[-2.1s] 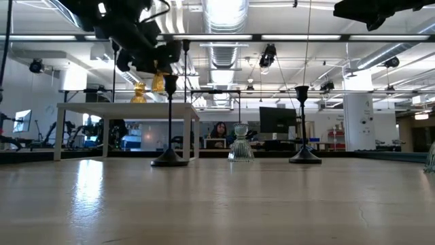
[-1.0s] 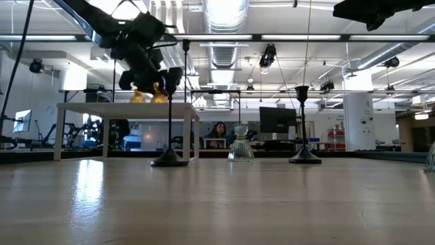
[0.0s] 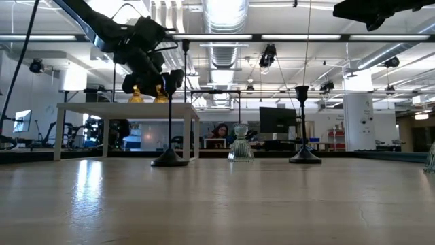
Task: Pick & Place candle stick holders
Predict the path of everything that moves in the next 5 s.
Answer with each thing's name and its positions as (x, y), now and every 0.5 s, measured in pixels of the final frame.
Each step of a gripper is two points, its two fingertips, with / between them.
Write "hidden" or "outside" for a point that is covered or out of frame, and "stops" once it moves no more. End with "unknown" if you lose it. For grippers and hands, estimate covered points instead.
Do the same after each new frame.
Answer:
robot's left gripper: (162, 98)/(169, 98) (158, 100)/(171, 100) (159, 96)/(173, 95) (158, 80)/(172, 79) (160, 59)/(172, 54) (172, 70)/(175, 70) (172, 80)/(172, 80) (175, 92)/(175, 92) (172, 95)/(172, 95) (169, 95)/(169, 95) (179, 86)/(179, 86)

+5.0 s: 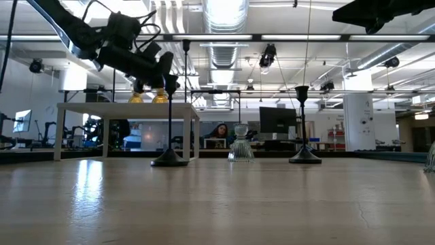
robot's left gripper: (179, 86)/(179, 86) (162, 62)/(162, 62) (161, 77)/(161, 77) (162, 84)/(162, 84) (158, 86)/(158, 86) (157, 87)/(157, 87) (159, 87)/(159, 87) (157, 88)/(157, 88) (167, 75)/(167, 75) (162, 7)/(162, 7) outside
robot's right gripper: (333, 16)/(332, 18) (333, 21)/(333, 23) (332, 13)/(332, 15) (332, 13)/(332, 15) (332, 13)/(332, 15) (332, 13)/(332, 15) (332, 13)/(332, 15) (332, 12)/(332, 15) (333, 16)/(332, 18) (334, 12)/(333, 16) outside

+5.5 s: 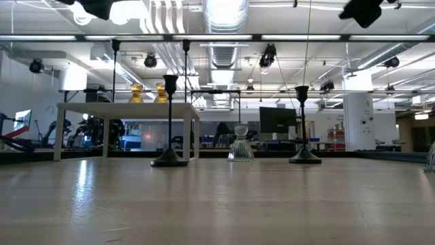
clear ribbed glass candle holder: (434, 150) (434, 150) (434, 150) (434, 150) (434, 150) (434, 150) (429, 142) (412, 120) (357, 64) (291, 26) (230, 41)
robot's left gripper: outside (133, 18)/(132, 18) (136, 25)/(135, 25) (145, 34)/(144, 34) (145, 34)/(145, 34) (145, 33)/(145, 33) (145, 33)/(145, 33) (145, 33)/(145, 33) (150, 36)/(150, 35) (157, 24)/(157, 24) (148, 24)/(148, 24)
robot's right gripper: (344, 11)/(340, 17) (407, 29)/(401, 37) outside outside outside outside (430, 141)/outside (415, 121)/(422, 122) (346, 55)/(350, 59) (288, 12)/(290, 18) (227, 34)/(229, 39)

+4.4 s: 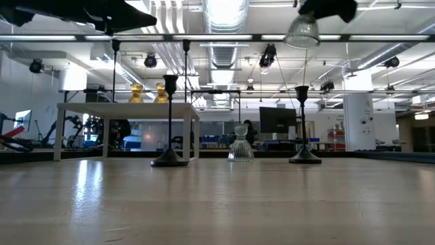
clear ribbed glass candle holder: (304, 23) (242, 38) (206, 57) (186, 79) (181, 89) (180, 93) stops
robot's left gripper: (156, 22)/(157, 22) (149, 22)/(149, 22) (148, 26)/(148, 26) (139, 29)/(140, 29) (139, 31)/(139, 31) (138, 31)/(139, 31) (138, 32)/(139, 31) (138, 33)/(139, 33) (138, 33)/(138, 33) (138, 31)/(139, 30) (140, 27)/(141, 27)
robot's right gripper: (300, 16)/(302, 22) (240, 31)/(241, 35) (192, 51)/(194, 54) (179, 74)/(181, 76) (177, 84)/(179, 86) (176, 86)/(177, 89) (175, 87)/(178, 89) (175, 83)/(179, 87) (190, 70)/(194, 74) (238, 69)/(240, 74) (243, 100)/(245, 101)

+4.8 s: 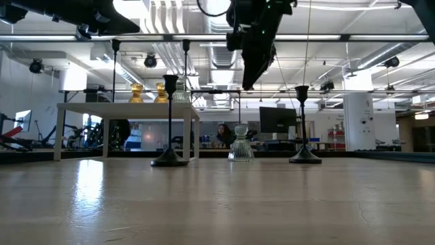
clear ribbed glass candle holder: (241, 144) (241, 144) (241, 144) (241, 143) (243, 143) (252, 122) (247, 61) (239, 29) (238, 28) (237, 27) (235, 26)
robot's left gripper: (139, 29)/(139, 29) (143, 23)/(143, 23) (143, 23)/(143, 23) (143, 22)/(143, 22) (143, 22)/(143, 22) (145, 20)/(146, 20) (154, 18)/(153, 13) (197, 6)/(198, 0) (234, 19)/(236, 13) (248, 20)/(250, 12) (249, 18)/(251, 8)
robot's right gripper: (244, 87)/(246, 89) (241, 99)/(244, 103) (244, 106)/(248, 111) (240, 127)/(244, 131) (244, 130)/(244, 131) (253, 116)/(253, 116) (251, 44)/(251, 44) (247, 10)/(247, 11) (247, 11)/(246, 11) (247, 10)/(247, 10) (244, 8)/(243, 8)

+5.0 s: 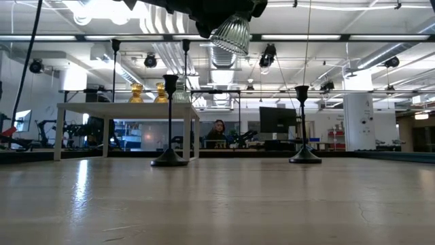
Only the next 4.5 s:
clear ribbed glass candle holder: (235, 26) (233, 26) (232, 25) (226, 26) (210, 24) (163, 37) (116, 51) (98, 68) (100, 83) (98, 87)
robot's left gripper: (249, 18)/(251, 8) (249, 20)/(250, 11) (248, 21)/(250, 14) (241, 18)/(242, 12) (224, 18)/(226, 13) (150, 15)/(154, 11) (111, 42)/(118, 41) (104, 69)/(111, 68) (103, 87)/(112, 87) (96, 91)/(105, 91)
robot's right gripper: (244, 8)/(243, 8) (243, 7)/(243, 7) (242, 5)/(241, 9) (258, 4)/(254, 16) outside/(284, 9) (313, 22)/(311, 31) (314, 42)/(313, 49) (307, 40)/(306, 47) stops

